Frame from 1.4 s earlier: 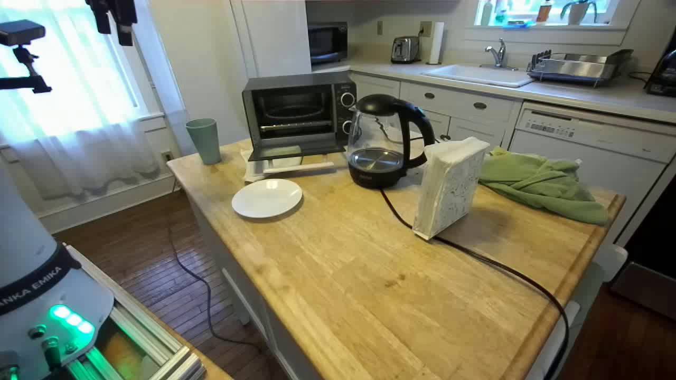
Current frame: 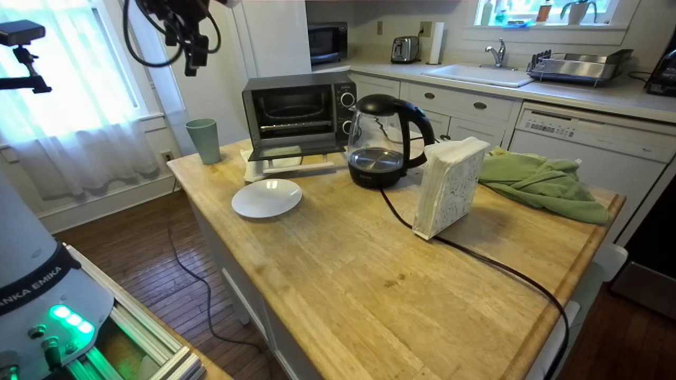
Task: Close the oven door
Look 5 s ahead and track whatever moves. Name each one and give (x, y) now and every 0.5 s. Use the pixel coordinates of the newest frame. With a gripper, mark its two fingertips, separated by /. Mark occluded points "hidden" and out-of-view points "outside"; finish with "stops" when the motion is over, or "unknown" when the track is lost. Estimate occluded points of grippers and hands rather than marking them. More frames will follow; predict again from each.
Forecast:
toaster oven door: (297, 154) (297, 154) (297, 154) (297, 154) (297, 154) (297, 154) (297, 154) (296, 151) (296, 148) (296, 135) (294, 119)
gripper: (191, 76)/(174, 48) (255, 115)/(234, 88) (277, 132)/(255, 108) (279, 140)/(259, 115) (299, 165)/(288, 146) (306, 176)/(305, 172) (311, 175)/(311, 174) (313, 172)/(313, 172) (312, 164)/(312, 164) (309, 138)/(309, 138) (305, 109)/(305, 109)

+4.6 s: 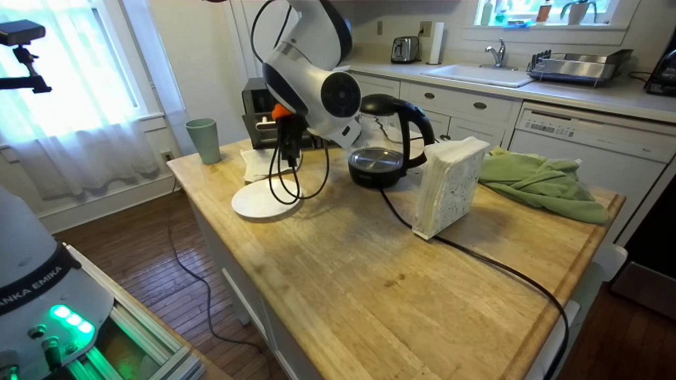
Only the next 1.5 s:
toaster oven door: (296, 132) (294, 117) stops
gripper: (309, 131)/(309, 131) (303, 106)/(303, 105) (302, 106)/(301, 105) (318, 93)/(306, 79)

